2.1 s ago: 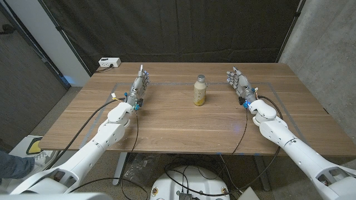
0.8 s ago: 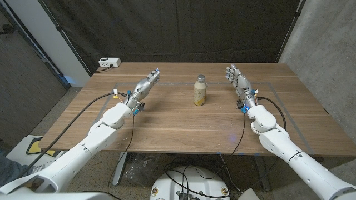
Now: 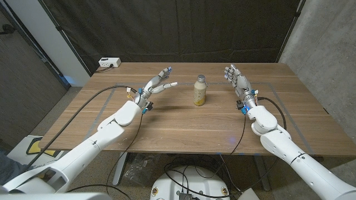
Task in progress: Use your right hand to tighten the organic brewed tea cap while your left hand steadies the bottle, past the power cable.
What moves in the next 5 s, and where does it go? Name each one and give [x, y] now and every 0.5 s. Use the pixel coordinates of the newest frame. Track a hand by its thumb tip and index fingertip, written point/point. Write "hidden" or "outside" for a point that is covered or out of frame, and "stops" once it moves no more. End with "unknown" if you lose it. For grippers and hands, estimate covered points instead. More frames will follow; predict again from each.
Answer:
cream and yellow tea bottle with silver cap: [200, 91] [200, 91] [200, 91] [200, 91] [200, 91] [200, 91] [200, 91] [201, 91] [201, 90] [198, 87] [195, 83]
left robot hand: [177, 83]/[170, 67] [185, 90]/[176, 71] [192, 97]/[183, 75] [197, 100]/[189, 78] [200, 100]/[193, 80] [203, 100]/[196, 80] [207, 99]/[200, 81] [208, 99]/[205, 84] [207, 96]/[206, 85] [205, 93]/[205, 83] [201, 89]/[200, 79]

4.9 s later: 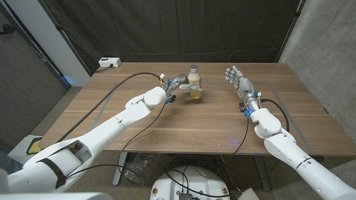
cream and yellow tea bottle with silver cap: [195, 83] [194, 83] [194, 85] [194, 87] [195, 88] [195, 89] [195, 90] stops
left robot hand: [201, 89]/[200, 79] [201, 89]/[199, 79] [200, 92]/[199, 81] [200, 95]/[199, 83] [201, 96]/[199, 84] [201, 96]/[199, 84] [201, 98]/[200, 85] [202, 99]/[200, 87] stops
right robot hand: [234, 66]/[227, 69] [225, 65]/[218, 68] [216, 64]/[209, 68] [212, 64]/[204, 69] [210, 64]/[202, 69] [209, 63]/[200, 70] [207, 63]/[197, 70] [204, 63]/[194, 71] [203, 64]/[193, 71] [204, 64]/[194, 72] [207, 64]/[197, 72]

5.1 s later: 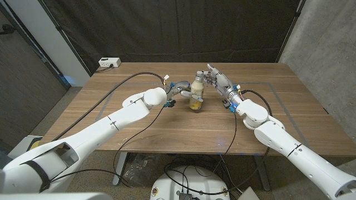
right robot hand: [208, 64]/[197, 72] [209, 66]/[199, 71] [207, 66]/[198, 72] [206, 67]/[197, 73] [207, 67]/[198, 74] [210, 67]/[200, 76] [213, 66]/[202, 77] [216, 67]/[206, 73] [214, 67]/[204, 73] [211, 66]/[201, 73] [210, 66]/[200, 74]

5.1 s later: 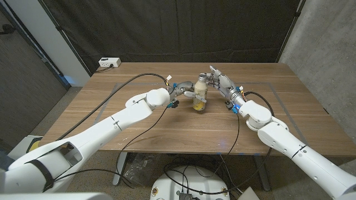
left robot hand: [206, 101]/[205, 88] [206, 103]/[205, 89] [206, 102]/[205, 89] [206, 100]/[205, 89] [207, 99]/[205, 88] [207, 98]/[205, 88] [207, 98]/[205, 88] [206, 97]/[205, 87] [205, 95]/[204, 86] [205, 93]/[202, 86] [205, 92]/[201, 85]
right robot hand: [210, 66]/[200, 74] [212, 67]/[202, 76] [214, 66]/[204, 76] [217, 66]/[206, 76] [220, 66]/[209, 75] [221, 66]/[210, 75] [222, 66]/[211, 75] [224, 66]/[213, 75] [226, 66]/[214, 75] [226, 66]/[215, 73] [226, 66]/[216, 71]

